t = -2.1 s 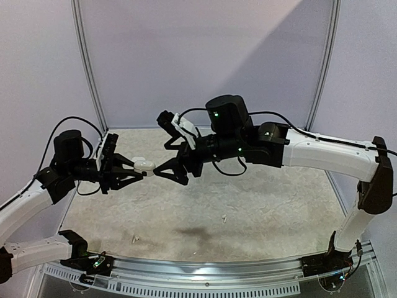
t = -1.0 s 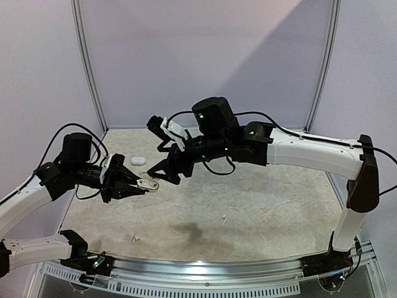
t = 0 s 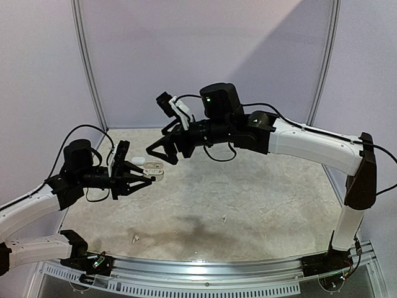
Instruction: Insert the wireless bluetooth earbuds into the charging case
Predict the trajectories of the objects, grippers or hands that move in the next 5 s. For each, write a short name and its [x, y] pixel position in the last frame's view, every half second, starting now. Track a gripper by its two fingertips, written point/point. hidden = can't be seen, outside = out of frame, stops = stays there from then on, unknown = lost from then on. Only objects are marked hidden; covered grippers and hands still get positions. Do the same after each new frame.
cream charging case: [153, 172] [153, 169] [152, 169] [152, 169] [152, 169] [150, 164] [145, 151] stops
cream earbud: [224, 219] [224, 219] [224, 219] [224, 219] [224, 219] [215, 204] [157, 133] [141, 144] [142, 147] stops
robot's left gripper: [151, 176]/[151, 181] [151, 174]/[151, 179] [150, 174]/[151, 179] [150, 174]/[151, 179] [150, 174]/[151, 179] [149, 170]/[150, 175] [144, 157]/[147, 162] stops
robot's right gripper: [148, 151]/[163, 132] [205, 151]/[226, 146] [220, 204]/[237, 200] [220, 216]/[230, 213] [221, 217]/[227, 216] [215, 205]/[220, 204] [159, 127]/[163, 124] [142, 141]/[144, 136] [143, 143]/[146, 138] [146, 146]/[149, 141] [147, 147]/[150, 141]

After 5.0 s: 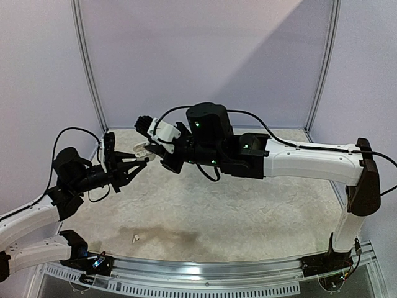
cream charging case: [145, 153] [145, 153] [145, 153] [145, 153] [145, 153] [145, 153] [145, 154] [145, 154] [145, 154] [146, 155] [150, 160]
cream earbud: [145, 148] [145, 148] [145, 148] [145, 148] [146, 148] [145, 148] hidden hidden hidden [150, 156] [154, 161]
robot's left gripper: [144, 157]/[146, 162] [144, 158]/[146, 163] [144, 158]/[146, 163] [144, 158]/[146, 163] [144, 158]/[146, 163] [144, 158]/[146, 163] [145, 160]/[147, 165] [146, 161]/[147, 166] [145, 160]/[146, 164] [145, 160]/[146, 164] [149, 167]/[150, 172]
robot's right gripper: [148, 147]/[150, 141] [147, 149]/[150, 143] [148, 149]/[151, 142] [147, 148]/[150, 142] [148, 150]/[152, 142] [147, 149]/[150, 141] [147, 151]/[150, 143] [145, 153]/[150, 142] [143, 153]/[149, 138] [146, 142]/[153, 131] [154, 159]/[157, 152]

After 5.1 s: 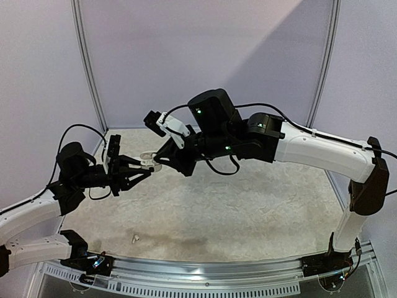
cream charging case: [151, 162] [154, 168] [158, 176] [158, 173] [154, 166] [136, 146] [117, 140] [108, 140] stops
cream earbud: [156, 163] [158, 169] [161, 176] [162, 175] [158, 166] [140, 145] [120, 138] [111, 139] stops
robot's left gripper: [150, 167]/[150, 172] [153, 174]/[152, 180] [156, 180]/[154, 186] [156, 177]/[154, 184] [156, 173]/[154, 179] [133, 149]/[135, 151] [110, 146]/[114, 146] stops
robot's right gripper: [156, 160]/[158, 155] [159, 169]/[161, 165] [164, 179]/[164, 175] [167, 182]/[166, 172] [160, 169]/[161, 154] [163, 133]/[178, 122] [134, 204]/[152, 188] [129, 241]/[137, 220] [126, 243]/[133, 227] [132, 241]/[135, 233] [148, 243]/[150, 236]

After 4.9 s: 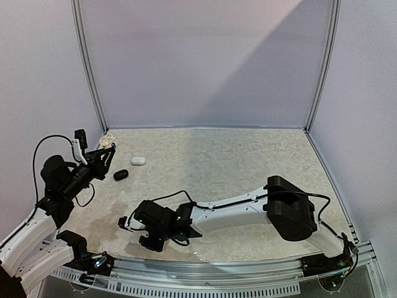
cream charging case: [109, 142] [111, 143] [120, 148] [123, 148] stops
cream earbud: [112, 140] [114, 141] [124, 145] [127, 146] stops
robot's left gripper: [110, 149]/[114, 149] [112, 150]/[116, 150] [124, 156]/[127, 157] stops
robot's right gripper: [142, 242]/[145, 235] [170, 250]/[171, 242] [186, 252]/[186, 240] [183, 246]/[186, 233] [161, 243]/[163, 239] [173, 247]/[173, 246] [186, 249]/[187, 247] [189, 259]/[190, 256] [198, 256]/[199, 253] [190, 250]/[199, 234] [183, 246]/[192, 233]

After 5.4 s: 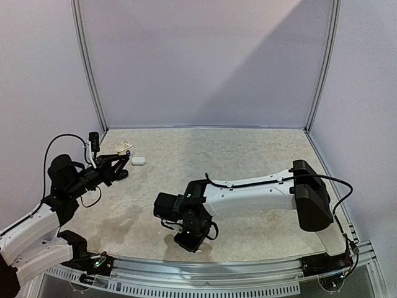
cream charging case: [125, 149] [125, 149] [125, 149] [126, 140] [124, 133] [120, 130] [120, 129] [120, 129] [122, 129] [122, 129] [126, 137]
cream earbud: [128, 147] [128, 147] [128, 147] [130, 138] hidden hidden hidden hidden hidden hidden hidden
robot's left gripper: [125, 156]/[128, 157] [125, 156]/[128, 157] [125, 156]/[128, 157] [126, 147]/[129, 150] [126, 137]/[129, 142] [124, 134]/[127, 139] [124, 133]/[126, 138] [124, 134]/[127, 139] [124, 134]/[127, 139] [125, 134]/[127, 139] [129, 141]/[131, 145]
robot's right gripper: [188, 250]/[195, 241] [192, 251]/[196, 245] [193, 249]/[195, 246] [158, 162]/[163, 160] [115, 116]/[120, 113] [108, 121]/[112, 118] [113, 126]/[118, 122] [114, 127]/[118, 123] [115, 128]/[120, 124] [115, 129]/[122, 124] [114, 135]/[124, 128]

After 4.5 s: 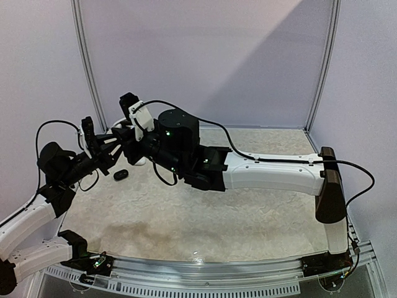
cream charging case: [122, 129] [126, 137] [127, 138] stops
cream earbud: hidden hidden [206, 264] [237, 294] [237, 294] hidden hidden hidden hidden hidden [195, 207]
robot's left gripper: [125, 135]/[128, 139] [129, 142]/[131, 146] [128, 142]/[131, 144] [127, 144]/[130, 146] [126, 145]/[129, 146] stops
robot's right gripper: [114, 130]/[122, 124] [115, 136]/[124, 129] [111, 144]/[122, 132] [160, 159]/[177, 149] outside/[225, 286] outside/[243, 290] [230, 297]/[238, 292] [232, 295]/[235, 292] [205, 226]/[207, 225] [192, 211]/[192, 210] [180, 190]/[192, 186]

